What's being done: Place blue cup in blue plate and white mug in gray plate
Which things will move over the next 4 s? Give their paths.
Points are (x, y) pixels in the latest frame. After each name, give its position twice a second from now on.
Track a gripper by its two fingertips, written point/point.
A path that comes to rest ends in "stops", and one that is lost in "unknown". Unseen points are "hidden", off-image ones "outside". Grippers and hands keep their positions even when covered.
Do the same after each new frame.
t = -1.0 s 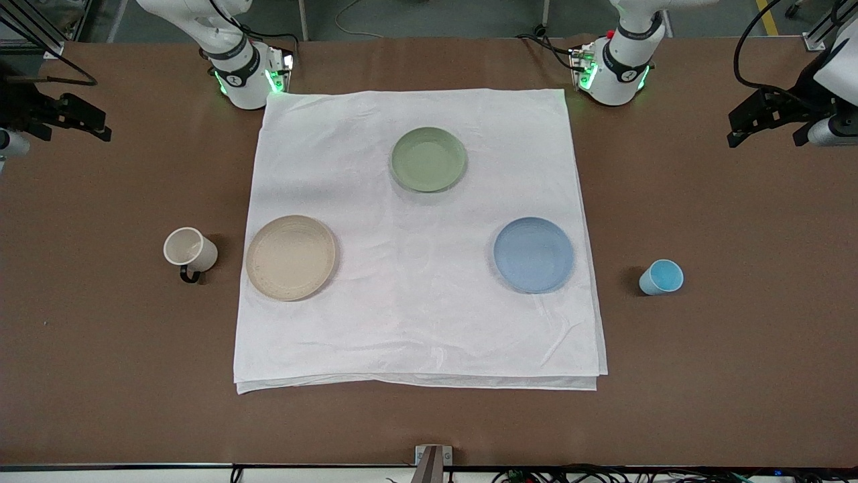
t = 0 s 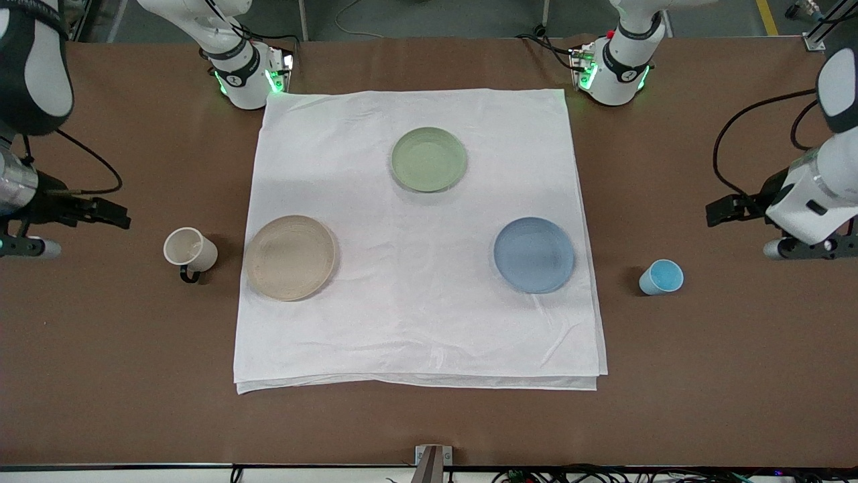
white mug: (190, 251) (190, 251) (194, 248) (197, 242) (241, 227) (278, 234) (288, 237) stops
blue cup: (661, 278) (661, 278) (661, 278) (660, 278) (645, 275) (585, 257) (538, 257) stops
robot's left gripper: (710, 222)/(762, 219) (675, 265)/(719, 263) (670, 280)/(707, 275) (664, 278)/(685, 275) (663, 277)/(664, 277) (598, 252)/(599, 252) (549, 254)/(550, 253) (546, 268)/(572, 260) (644, 252)/(691, 242)
robot's right gripper: (80, 222)/(128, 224) (154, 261)/(189, 265) (179, 266)/(205, 269) (189, 263)/(196, 263) (225, 247)/(232, 248) (273, 254)/(280, 256) (272, 259)/(286, 263) (210, 226)/(249, 234) (90, 202)/(135, 203)

